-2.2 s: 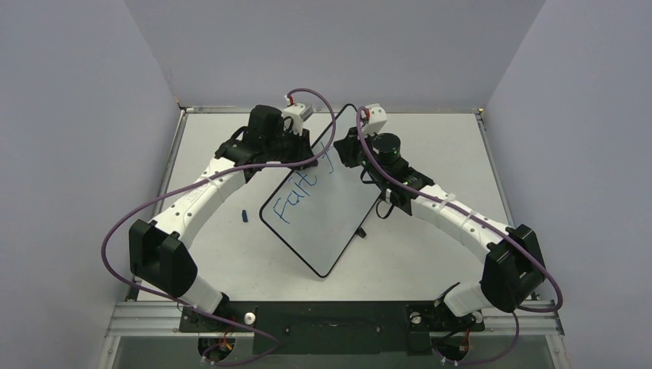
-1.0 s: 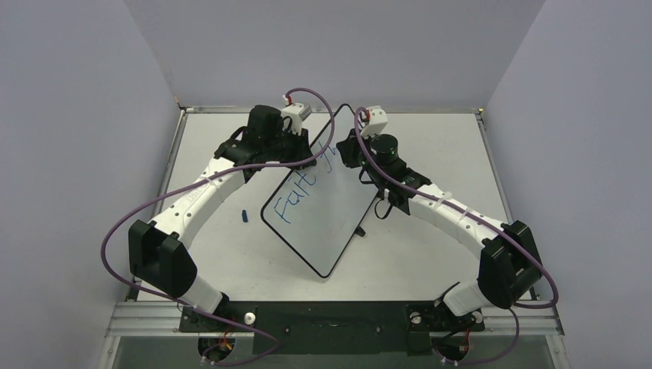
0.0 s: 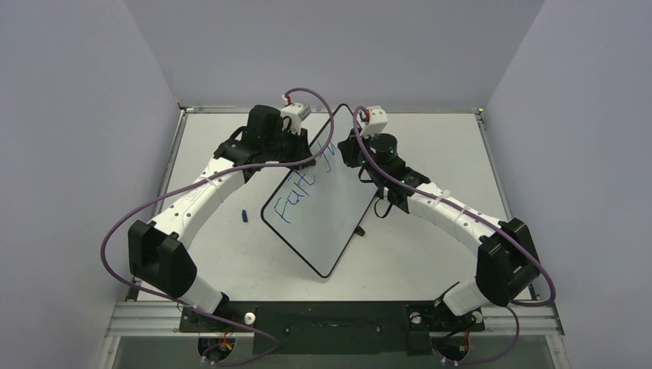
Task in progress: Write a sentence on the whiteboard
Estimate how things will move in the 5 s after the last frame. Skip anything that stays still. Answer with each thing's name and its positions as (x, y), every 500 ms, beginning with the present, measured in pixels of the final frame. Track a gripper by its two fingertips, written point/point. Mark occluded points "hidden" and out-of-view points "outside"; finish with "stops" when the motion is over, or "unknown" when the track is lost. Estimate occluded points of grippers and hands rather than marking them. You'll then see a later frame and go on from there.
blue marker: (343, 148) (346, 151) (347, 145) (346, 142) (346, 139) (346, 135) (345, 134) (345, 136) (347, 142) (348, 142) (349, 134)
robot's right gripper: (339, 144)/(342, 144) (342, 147)/(346, 146) (344, 140)/(348, 139) (344, 137)/(347, 137) (343, 136)/(346, 136) (343, 129)/(346, 129) (341, 129)/(344, 129) (340, 131)/(343, 131) (343, 140)/(346, 139) (344, 136)/(348, 136) (345, 131)/(348, 131)

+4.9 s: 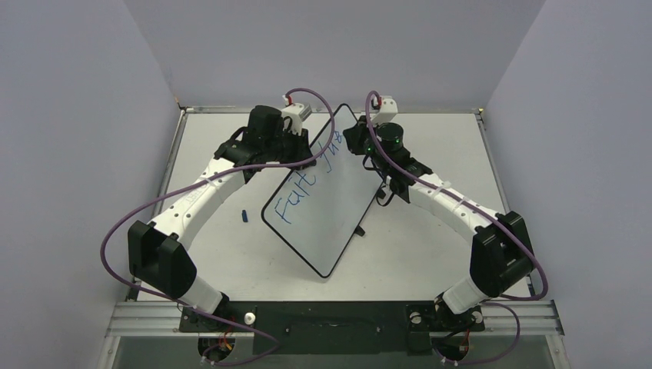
blue marker: (348, 136) (350, 125) (347, 122) (349, 128) (352, 134) (353, 135) (353, 129) (355, 128) (363, 121) (359, 118) (357, 120)
robot's right gripper: (345, 132)/(348, 132) (347, 121)/(350, 121) (344, 118)/(348, 118) (343, 122)/(346, 122) (348, 134)/(351, 134) (349, 134)/(352, 134) (349, 125)/(353, 125) (351, 124)/(354, 124) (361, 118)/(365, 118) (356, 114)/(359, 114) (352, 115)/(355, 115)

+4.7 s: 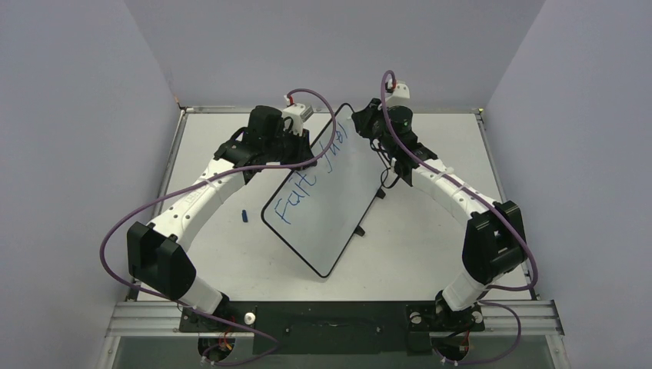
blue marker: (358, 119) (357, 121) (356, 123) (357, 123) (360, 123) (360, 128) (354, 131) (358, 136) (369, 144) (365, 175) (358, 197)
robot's right gripper: (354, 115)/(357, 115) (351, 115)/(354, 115) (351, 120)/(354, 121) (353, 120)/(356, 120) (357, 120)/(360, 120) (356, 125)/(359, 126) (349, 127)/(352, 127) (357, 128)/(360, 129) (365, 140)/(368, 140) (360, 174)/(363, 174) (355, 193)/(357, 192)

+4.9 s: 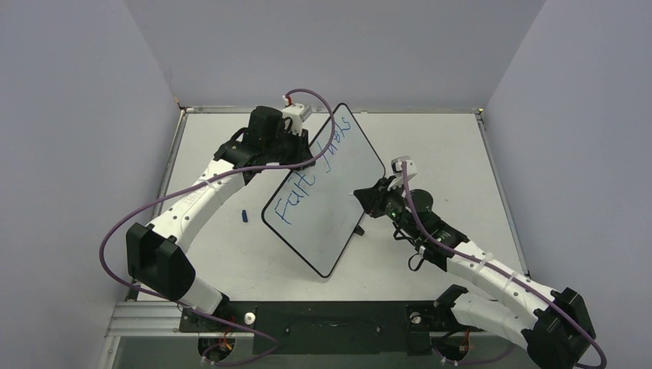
blue marker: (360, 196) (344, 209) (334, 218) (329, 222) (323, 224) (318, 226) (316, 227) (313, 232) (310, 237) (311, 239) (317, 234)
robot's right gripper: (355, 191)/(358, 190) (341, 205)/(343, 203) (327, 215)/(330, 213) (324, 218)/(327, 216) (315, 221)/(318, 219) (313, 221)/(315, 218) (311, 224)/(314, 222) (307, 228)/(310, 226) (303, 235)/(306, 232) (304, 235)/(307, 233) (312, 234)/(315, 231)

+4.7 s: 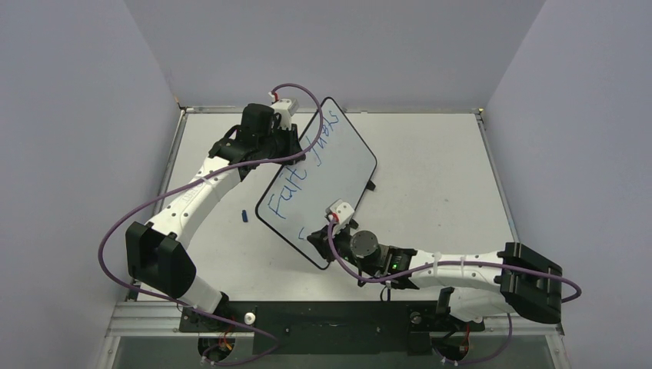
blue marker: (314, 240) (319, 228) (324, 216) (325, 212) (322, 215) (320, 217) (319, 217) (319, 218) (322, 218) (324, 217) (321, 211)
robot's right gripper: (308, 236)/(311, 233) (317, 229)/(319, 227) (321, 216)/(324, 215) (325, 202)/(328, 200) (317, 210)/(320, 208) (315, 214)/(317, 212) (314, 214)/(316, 212) (314, 216)/(317, 214) (318, 215)/(321, 214) (320, 214)/(323, 212) (316, 207)/(319, 205)

